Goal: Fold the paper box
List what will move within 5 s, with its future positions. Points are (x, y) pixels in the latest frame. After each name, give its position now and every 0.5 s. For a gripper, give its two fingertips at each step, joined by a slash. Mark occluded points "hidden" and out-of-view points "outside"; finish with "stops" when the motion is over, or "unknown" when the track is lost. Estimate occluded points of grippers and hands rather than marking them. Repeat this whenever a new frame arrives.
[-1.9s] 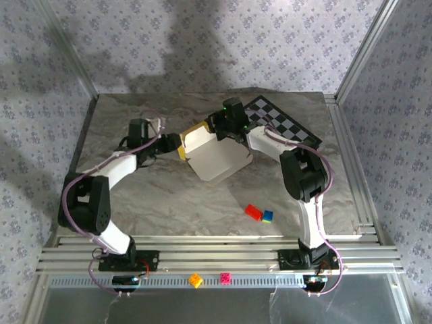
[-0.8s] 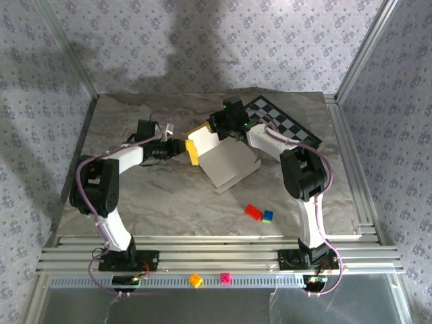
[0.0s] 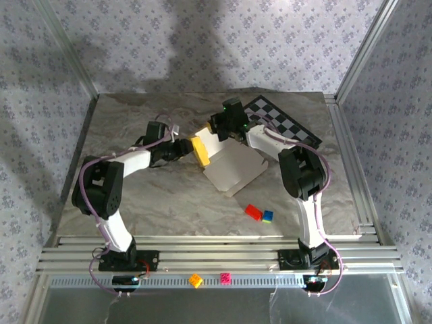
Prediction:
robot's left gripper: (189, 152)/(194, 149) (192, 152)/(198, 148) (194, 156)/(200, 153) (194, 158)/(202, 156) (194, 153)/(201, 152) (194, 153)/(203, 153) (196, 155)/(205, 154) (196, 154)/(207, 152) (198, 153)/(208, 151) (204, 158)/(214, 156) (202, 156)/(212, 155)
robot's right gripper: (208, 126)/(208, 126) (210, 130)/(210, 130) (210, 129)/(210, 130) (213, 131)/(213, 131) (213, 125)/(213, 125) (217, 126)/(217, 126) (217, 125)/(217, 125) (217, 128)/(217, 128) (217, 127)/(217, 127) (218, 125)/(218, 125) (219, 124)/(219, 124)

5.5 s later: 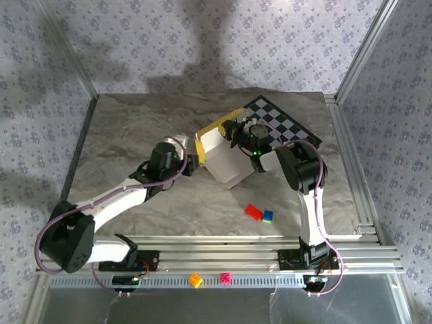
yellow and white paper box: (228, 146) (228, 146) (229, 146) (229, 145) (229, 144) (229, 144) (228, 145) (228, 146) (226, 147) (219, 148) (216, 149)
robot's left gripper: (191, 156)/(197, 157) (188, 157)/(194, 158) (196, 148)/(202, 149) (199, 146)/(206, 147) (199, 143)/(203, 144) (199, 140)/(201, 140) (199, 143)/(203, 143) (198, 141)/(198, 141) (196, 140)/(196, 140) (186, 140)/(186, 140) (188, 135)/(189, 135)
robot's right gripper: (219, 123)/(219, 123) (219, 123)/(219, 123) (219, 123)/(219, 123) (219, 122)/(219, 122) (220, 121)/(220, 122) (221, 121)/(221, 121) (221, 121)/(221, 121) (221, 120)/(221, 120) (223, 118)/(222, 123) (247, 103)/(249, 112) (259, 104)/(265, 112)

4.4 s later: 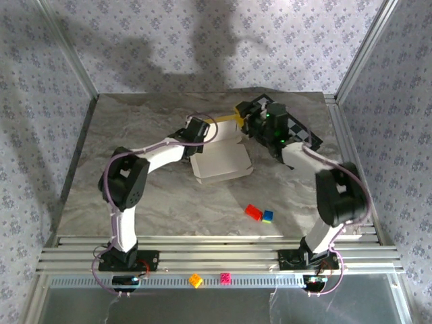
yellow and white paper box: (219, 148) (215, 148) (217, 152) (218, 156) (219, 158) (220, 156) (221, 155) (220, 155) (218, 151) stops
robot's left gripper: (190, 141)/(191, 141) (187, 134)/(187, 134) (191, 135)/(191, 135) (190, 139)/(190, 139) (193, 138)/(193, 138) (196, 136)/(196, 136) (196, 138)/(196, 139) (196, 137)/(196, 137) (196, 135)/(198, 135) (196, 133)/(199, 133) (195, 129)/(201, 130)
robot's right gripper: (235, 107)/(236, 116) (262, 102)/(267, 110) (249, 116)/(255, 123) (260, 113)/(266, 121) (264, 125)/(273, 131) (255, 141)/(268, 136) (252, 130)/(253, 130) stops

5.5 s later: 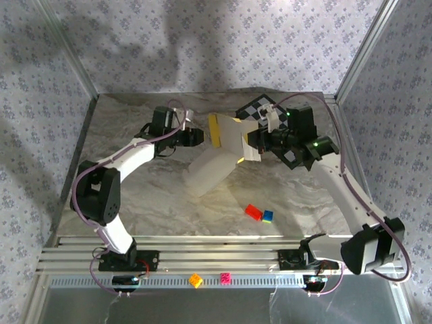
yellow and white paper box: (223, 151) (221, 157) (220, 159) (219, 160) (219, 160) (219, 160) (219, 160) (220, 160) (219, 163) (215, 166) (211, 166)
robot's left gripper: (196, 136)/(204, 136) (198, 143)/(205, 143) (201, 146)/(208, 145) (203, 149)/(209, 147) (201, 157)/(206, 156) (202, 154)/(204, 154) (203, 153)/(204, 153) (203, 153)/(204, 153) (192, 152)/(193, 152) (185, 151)/(185, 151) (183, 149)/(183, 149)
robot's right gripper: (245, 137)/(245, 137) (238, 144)/(239, 144) (239, 145)/(239, 145) (240, 145)/(240, 145) (241, 145)/(242, 145) (241, 144)/(241, 144) (241, 144)/(241, 144) (241, 143)/(241, 143) (243, 137)/(251, 138) (248, 122)/(254, 132) (240, 128)/(242, 139)

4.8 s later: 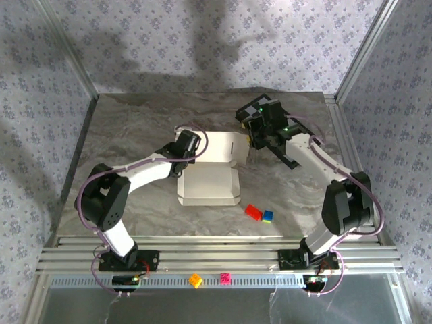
yellow and white paper box: (211, 167) (211, 165) (211, 166) (210, 166) (210, 167) (209, 167) (209, 166) (208, 167) (203, 171) stops
robot's right gripper: (244, 126)/(247, 137) (233, 130)/(234, 138) (230, 132)/(230, 135) (246, 118)/(250, 128) (237, 128)/(243, 134) (232, 131)/(238, 136) (232, 133)/(235, 137) (232, 136)/(232, 136) (228, 141)/(228, 141) stops

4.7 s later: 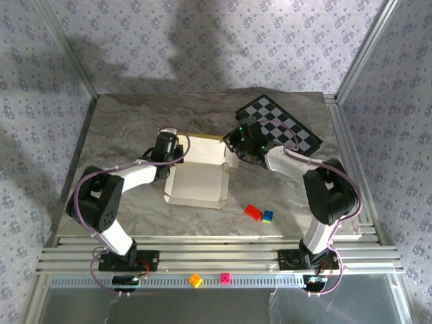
yellow and white paper box: (200, 169) (200, 169) (198, 150) (199, 140) (200, 131) (201, 126) (203, 126) (204, 125) (208, 130) (207, 128) (209, 132)
robot's left gripper: (175, 148)/(176, 148) (176, 149)/(176, 149) (166, 139)/(167, 139) (163, 122)/(163, 122) (169, 120)/(169, 120) (174, 126)/(174, 126) (176, 127)/(176, 127) (178, 128)/(178, 128) (177, 128)/(178, 128) (177, 124)/(177, 123) (176, 122)/(176, 122)
robot's right gripper: (225, 140)/(225, 140) (225, 135)/(231, 143) (251, 145)/(257, 151) (247, 136)/(254, 144) (235, 114)/(242, 122) (232, 111)/(239, 118) (232, 112)/(238, 119) (228, 111)/(234, 116) (232, 117)/(232, 117) (232, 111)/(242, 115) (247, 100)/(258, 98)

